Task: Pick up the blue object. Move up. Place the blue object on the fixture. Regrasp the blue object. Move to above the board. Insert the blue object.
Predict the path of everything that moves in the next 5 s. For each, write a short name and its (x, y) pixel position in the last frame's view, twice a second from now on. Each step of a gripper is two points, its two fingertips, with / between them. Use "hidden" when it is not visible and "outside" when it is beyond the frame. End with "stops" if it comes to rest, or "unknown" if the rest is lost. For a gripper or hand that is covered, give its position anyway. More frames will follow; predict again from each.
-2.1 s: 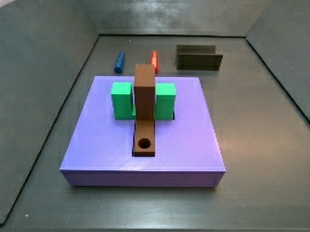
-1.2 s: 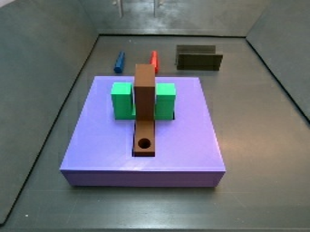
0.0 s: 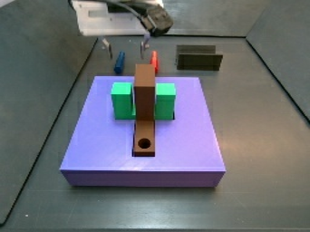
blue hexagonal peg: (120, 62) (120, 62) (120, 62) (120, 62) (118, 62) (115, 60) (113, 59) (113, 57) (111, 45) (120, 43) (136, 30)
gripper: (141, 58)/(111, 59) (140, 64)/(111, 64) (134, 68)/(106, 68) (131, 69)/(102, 69) (123, 70)/(110, 70) (121, 68)/(108, 67) (119, 66)/(107, 66) (119, 67)/(106, 66) (117, 51)/(103, 51) (126, 48)/(113, 47) (144, 32)/(129, 31)

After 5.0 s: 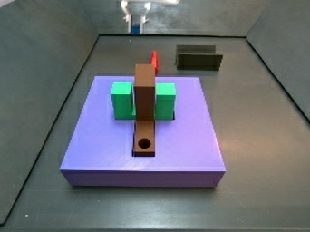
blue hexagonal peg: (136, 30) (146, 30) (157, 30) (157, 29) (170, 32) (186, 37) (196, 41) (205, 45) (207, 49) stops
gripper: (144, 32)/(129, 31) (157, 22)/(143, 22) (163, 30)/(148, 31) (164, 29)/(149, 31) (178, 33)/(163, 34) (194, 38)/(179, 40) (205, 44)/(190, 45) (213, 46)/(198, 47) (214, 50)/(200, 51) (213, 48)/(199, 50) (216, 45)/(202, 46)

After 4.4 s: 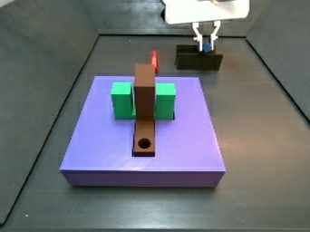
gripper: (213, 49)/(199, 50) (216, 45)/(202, 47) (214, 46)/(200, 48) (220, 47)/(194, 51) (225, 43)/(193, 48) (230, 35)/(198, 41) (239, 20)/(206, 27) (243, 14)/(211, 21) (244, 10)/(211, 15) (242, 9)/(210, 14) (237, 9)/(206, 15)

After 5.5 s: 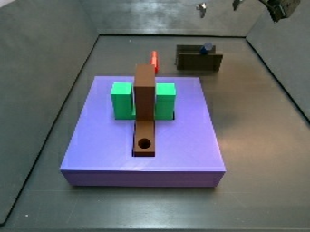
gripper: (234, 7)/(202, 14) (231, 9)/(200, 16) (221, 20)/(191, 27) (218, 29)/(188, 35) (217, 38)/(187, 42) (220, 49)/(189, 52) (221, 49)/(191, 52) (221, 48)/(190, 50) (217, 50)/(187, 52) (217, 51)/(187, 53) (209, 50)/(196, 51)

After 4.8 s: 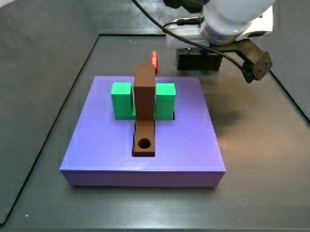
blue hexagonal peg: (206, 49) (206, 48) (207, 48) (209, 43) (214, 16) hidden hidden hidden hidden (150, 2) (152, 10)
gripper: (218, 50)/(187, 52) (211, 49)/(197, 50) (214, 47)/(200, 49) (213, 48)/(199, 49) (220, 16)/(205, 18) outside outside outside outside outside outside

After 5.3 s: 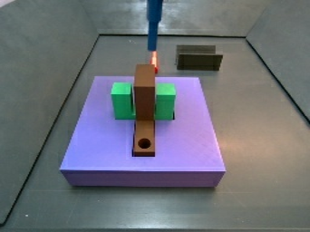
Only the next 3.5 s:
blue hexagonal peg: (154, 18) (162, 27) (160, 55) (152, 90) (147, 114) (145, 122) (146, 133) (147, 134)
gripper: outside (178, 9)/(146, 8) (177, 42)/(143, 40) (167, 95)/(133, 91) (162, 106)/(131, 101) (159, 118)/(130, 114) (159, 128)/(132, 124) (162, 133)/(136, 129)

